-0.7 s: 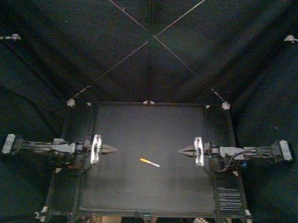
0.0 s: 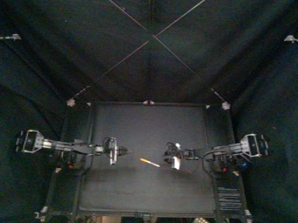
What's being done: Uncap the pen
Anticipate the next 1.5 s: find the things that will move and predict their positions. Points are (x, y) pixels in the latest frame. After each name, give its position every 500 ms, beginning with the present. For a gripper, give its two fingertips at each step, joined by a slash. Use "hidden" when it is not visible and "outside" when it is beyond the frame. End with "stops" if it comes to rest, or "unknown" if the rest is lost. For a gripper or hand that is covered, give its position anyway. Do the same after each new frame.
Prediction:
pen with orange cap: (150, 162) (150, 162) (149, 160) (147, 157)
robot's left gripper: (131, 150)/(131, 152) (135, 150)/(135, 158) (136, 151)/(136, 160) (141, 152)/(140, 162)
robot's right gripper: (165, 168)/(165, 158) (159, 170)/(159, 160) (158, 165)/(158, 160) (156, 160)/(156, 155)

